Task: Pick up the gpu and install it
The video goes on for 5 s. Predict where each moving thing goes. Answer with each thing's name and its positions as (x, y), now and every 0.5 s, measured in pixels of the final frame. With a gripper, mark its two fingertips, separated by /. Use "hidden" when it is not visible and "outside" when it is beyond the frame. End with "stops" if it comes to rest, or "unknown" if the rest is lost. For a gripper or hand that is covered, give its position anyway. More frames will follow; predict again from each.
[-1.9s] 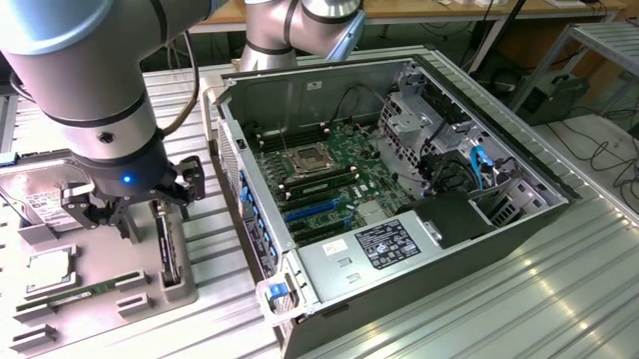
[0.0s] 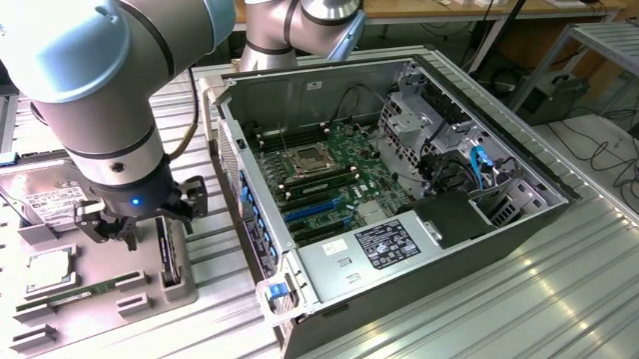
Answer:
gripper: (187, 230)/(137, 245) (185, 232)/(140, 245) (183, 233)/(143, 244) (180, 235)/(146, 244) (181, 237)/(147, 247) (177, 240)/(153, 246) (175, 241)/(156, 246) stops

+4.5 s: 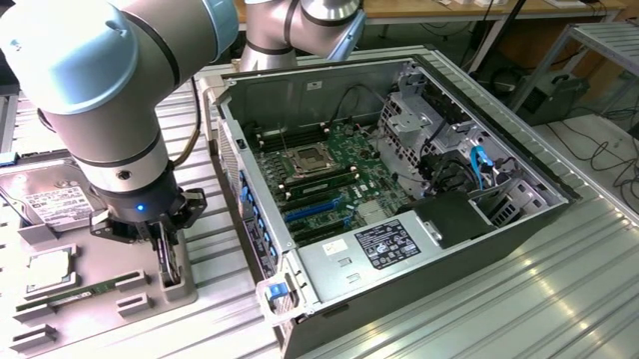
graphics card: (166, 244) (165, 243) (164, 241) (163, 239) (162, 237) (160, 235) (158, 231) (154, 225) (151, 219) (147, 213) (145, 209)
gripper: (173, 241)/(160, 245) (172, 240)/(159, 243) (171, 237)/(158, 240) (170, 235)/(157, 239) (170, 234)/(156, 237) (169, 232)/(156, 235) (167, 224)/(152, 228) (165, 220)/(150, 224) (160, 208)/(145, 211) (159, 202)/(143, 206) (158, 200)/(142, 203)

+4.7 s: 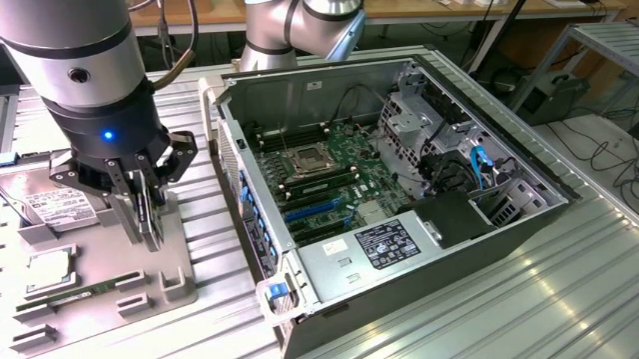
graphics card: (146, 210) (145, 207) (144, 205) (143, 201) (142, 196) (140, 191) (139, 186) (138, 182) (137, 178) (135, 175) (134, 171)
gripper: (158, 201)/(142, 205) (157, 198)/(141, 202) (156, 196)/(140, 199) (155, 193)/(139, 197) (153, 188)/(137, 192) (152, 183)/(135, 187) (151, 180)/(133, 184) (149, 176)/(131, 180) (148, 172)/(130, 176) (146, 168)/(128, 172) (145, 164)/(127, 168)

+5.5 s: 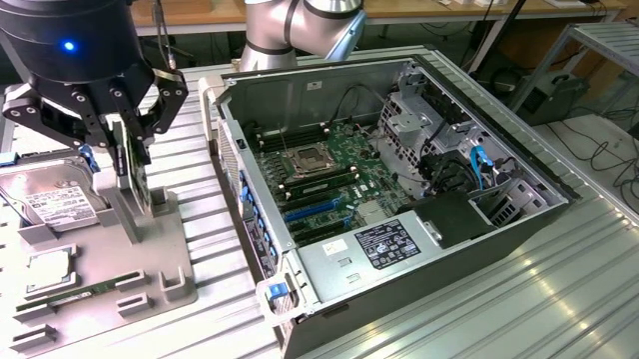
graphics card: (133, 168) (131, 163) (129, 158) (126, 152) (124, 147) (122, 142) (120, 137) (118, 130) (115, 124) (113, 118) (110, 111)
gripper: (144, 160)/(125, 164) (142, 155)/(123, 159) (140, 150)/(121, 153) (138, 145)/(119, 149) (137, 141)/(117, 144) (135, 136)/(115, 140) (133, 131)/(113, 135) (131, 126)/(110, 129) (130, 121)/(108, 124) (128, 115)/(106, 118) (125, 109)/(103, 112)

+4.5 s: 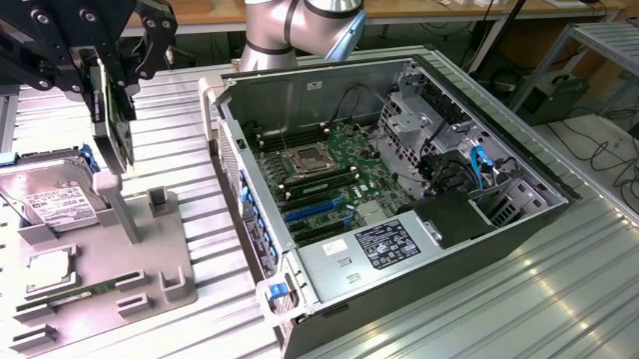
graphics card: (113, 118) (110, 111) (106, 103) (103, 96) (100, 89) (96, 81) (92, 72) (85, 58) (80, 46) (75, 35) (70, 24)
gripper: (128, 115)/(106, 118) (125, 109)/(103, 112) (123, 103)/(100, 106) (121, 96)/(97, 99) (118, 88)/(94, 91) (115, 80)/(90, 82) (111, 70)/(86, 72) (107, 59)/(81, 61) (104, 49)/(77, 51) (100, 38)/(72, 40) (96, 27)/(68, 29)

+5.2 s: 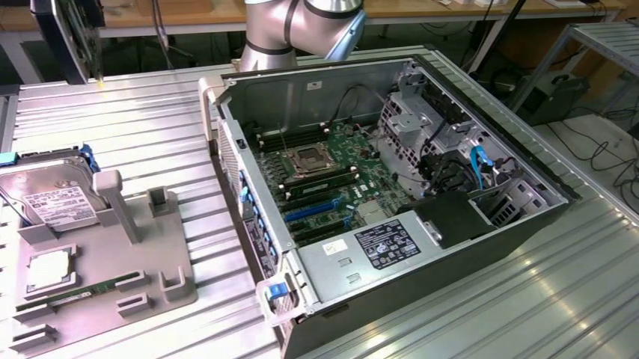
graphics card: (68, 20) (66, 16) (65, 13) (63, 9) (77, 16) (97, 21) (121, 19) (140, 18) (152, 17) (164, 17) (174, 17)
gripper: (95, 23)/(66, 25) (91, 12)/(61, 13) (89, 5)/(58, 7) (92, 15)/(63, 17) (99, 26)/(71, 27) (123, 27)/(96, 28) (139, 27)/(113, 28) (153, 26)/(127, 28) (165, 26)/(140, 28) (175, 26)/(151, 28) (185, 27)/(162, 28)

